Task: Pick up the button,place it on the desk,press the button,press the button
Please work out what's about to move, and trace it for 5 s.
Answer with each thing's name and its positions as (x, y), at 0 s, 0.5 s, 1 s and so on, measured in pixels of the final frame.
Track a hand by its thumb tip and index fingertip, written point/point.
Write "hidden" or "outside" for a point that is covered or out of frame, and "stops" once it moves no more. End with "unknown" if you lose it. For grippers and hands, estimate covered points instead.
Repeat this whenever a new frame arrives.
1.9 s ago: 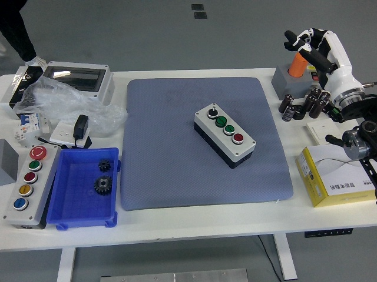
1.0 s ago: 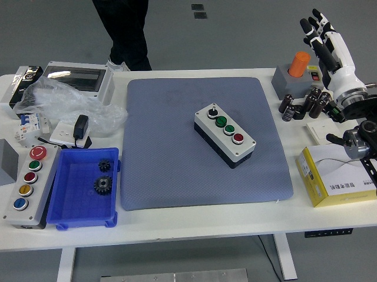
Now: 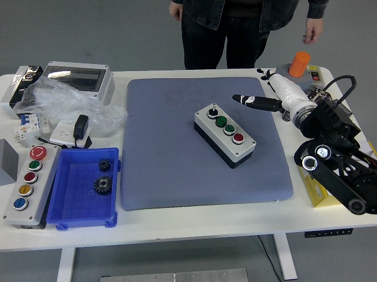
grey four-button control box: (224, 135) (224, 135) (224, 135) (224, 135) (224, 135) (224, 135) (224, 135) (224, 135) (222, 136) (219, 134) (207, 130)
white and black robot hand: (234, 97)/(258, 70) (226, 118)/(247, 85) (216, 125)/(238, 95) (209, 133)/(230, 105) (204, 133)/(226, 105) (204, 135)/(225, 106) (207, 141)/(225, 107) (209, 144)/(224, 111) (209, 144)/(222, 113) (207, 143)/(219, 110) (198, 142)/(204, 105)
human hand on the left: (181, 18)/(178, 21) (186, 38)/(183, 41) (181, 37)/(178, 41) (181, 38)/(179, 41) (182, 38)/(179, 42) (182, 38)/(179, 41) (182, 38)/(179, 41) (182, 37)/(179, 41) (182, 37)/(179, 41) (183, 37)/(180, 40) (202, 28)/(197, 41)
human hand on the right: (305, 41)/(307, 44) (273, 46)/(275, 49) (278, 49)/(280, 53) (276, 50)/(279, 53) (276, 50)/(278, 53) (276, 49)/(278, 52) (275, 47)/(278, 51) stops

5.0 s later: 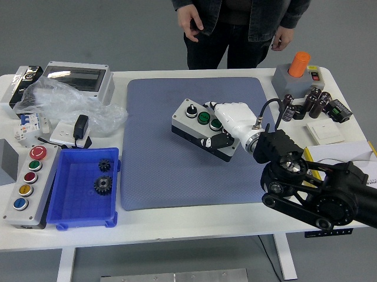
grey four-button control box: (207, 130) (185, 137) (187, 143) (188, 148) (189, 148) (191, 147) stops
white and black robot hand: (198, 142)/(204, 105) (183, 153)/(173, 115) (185, 159)/(173, 123) (186, 162)/(173, 128) (188, 162)/(175, 128) (189, 161)/(177, 128) (190, 159)/(178, 126) (189, 160)/(179, 125) (192, 161)/(184, 125) (201, 161)/(194, 125) (204, 163)/(198, 126)
human hand on the left: (202, 28)/(197, 41) outside (183, 23)/(181, 27) (181, 31)/(178, 34) (180, 35)/(178, 38) stops

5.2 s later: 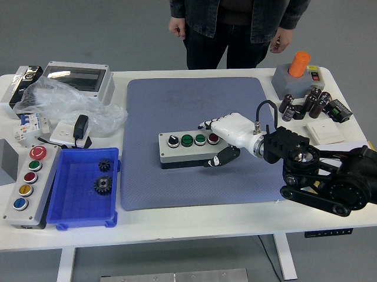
white and black robot hand: (204, 164)/(199, 127) (220, 137)/(220, 96) (247, 131)/(250, 89) (264, 135)/(254, 104) (256, 146)/(242, 120) (234, 155)/(218, 129) (219, 161)/(202, 135) (221, 160)/(206, 134) (225, 161)/(212, 136) (227, 154)/(214, 129) (229, 112)/(220, 83)
human hand on the left: (183, 35)/(180, 38) (183, 35)/(180, 38) (183, 35)/(180, 38) (175, 32)/(172, 34) (179, 28)/(176, 30) (192, 25)/(189, 26) (202, 16)/(198, 15) (199, 8)/(196, 7) outside outside outside
human hand on the right: (271, 50)/(273, 53) (271, 50)/(273, 53) (270, 50)/(273, 53) (263, 51)/(266, 55) (265, 57)/(268, 61) (274, 64)/(277, 68) (284, 63)/(286, 68) (241, 51)/(243, 56) (151, 29)/(154, 33) (51, 14)/(55, 17) (1, 4)/(6, 6)

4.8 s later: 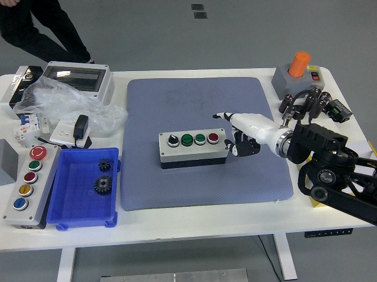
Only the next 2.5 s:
white and black robot hand: (226, 141)/(213, 116) (233, 69)/(231, 34) (252, 65)/(273, 25) (246, 48)/(269, 14) (259, 16)/(276, 9) (261, 25)/(273, 9)

